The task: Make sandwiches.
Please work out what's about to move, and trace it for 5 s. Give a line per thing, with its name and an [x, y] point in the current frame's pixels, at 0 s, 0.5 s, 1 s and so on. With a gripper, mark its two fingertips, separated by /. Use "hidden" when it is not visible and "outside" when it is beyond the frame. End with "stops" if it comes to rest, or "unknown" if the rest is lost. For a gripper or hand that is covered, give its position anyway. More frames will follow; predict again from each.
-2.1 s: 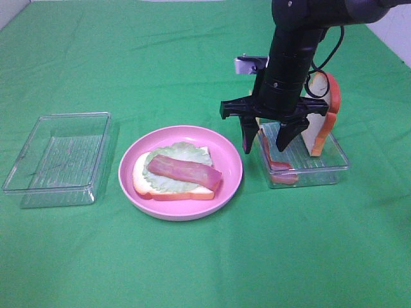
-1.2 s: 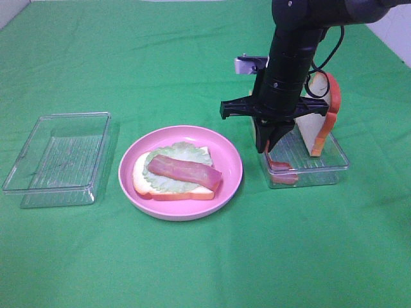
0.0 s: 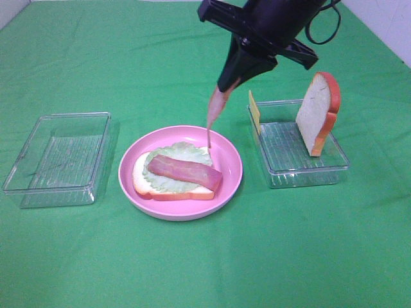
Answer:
bacon strip: [216, 109] [135, 111] [114, 142] [126, 161] [141, 173] [153, 169] [164, 163] [170, 165] stops
black robot gripper: [220, 90]/[225, 91] [139, 90]/[144, 93] [116, 125]/[121, 129] [129, 144]/[133, 147] [156, 157]/[161, 159] [166, 154]/[178, 153] [173, 149]/[194, 145] [161, 157]/[213, 154] [195, 102]/[256, 92] [218, 79]/[277, 74] [224, 102]/[279, 101]

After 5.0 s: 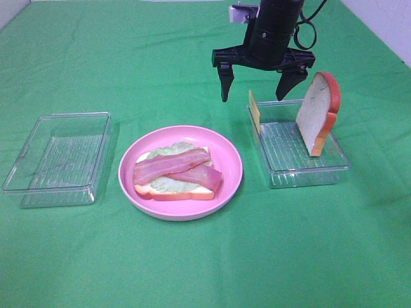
yellow cheese slice: [254, 114] [254, 114] [254, 114] [254, 114] [255, 116] [258, 119] [259, 121] [254, 113] [236, 72] [216, 62] [185, 75]
black robot gripper: [224, 102]/[279, 101] [226, 112]/[279, 113] [230, 117]/[274, 118] [234, 119]/[268, 120] [239, 119]/[263, 120] [245, 119]/[259, 119] [249, 118]/[254, 117] [246, 107]/[251, 106] [232, 65]/[237, 65] [213, 56]/[218, 57] [182, 70]/[187, 72]

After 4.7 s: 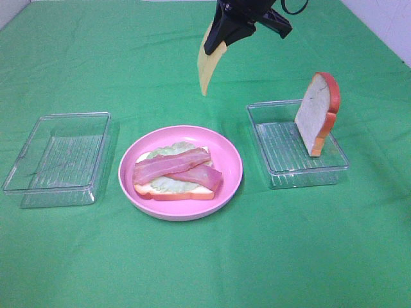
yellow cheese slice: [209, 58] [172, 83] [153, 117] [149, 149] [157, 165] [165, 170] [168, 172] stops
black robot gripper: [206, 53]/[211, 54] [171, 79]/[175, 80] [150, 114]/[154, 116] [145, 145]/[150, 147] [158, 155]/[163, 156] [162, 149]/[193, 155] [190, 109]/[243, 116] [265, 58]/[324, 66] [298, 68]/[353, 73] [297, 98]/[346, 100] [305, 106]/[338, 107]

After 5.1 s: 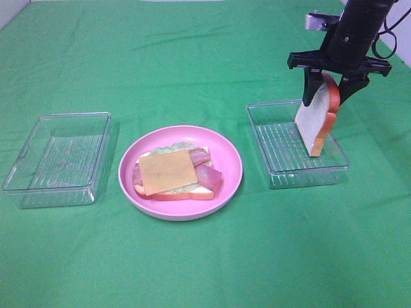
white bread slice: [319, 114] [317, 112] [317, 89] [316, 51] [267, 50] [198, 88] [150, 129] [155, 143] [161, 157] [168, 168] [169, 168]
black robot gripper: [306, 107]/[336, 107] [317, 107]/[330, 106] [319, 85]/[331, 84] [318, 42]/[331, 43] [277, 40]/[288, 46] [209, 80]/[220, 89] [157, 122]/[169, 131] [159, 135]/[181, 147] [161, 148]/[193, 163] [183, 148]/[220, 160] [266, 116]/[323, 119]

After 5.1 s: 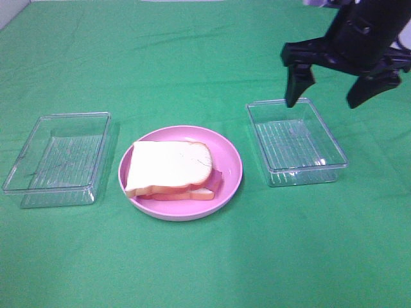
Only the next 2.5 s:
black robot gripper: [290, 107]/[351, 108] [359, 114]/[410, 115] outside outside outside outside

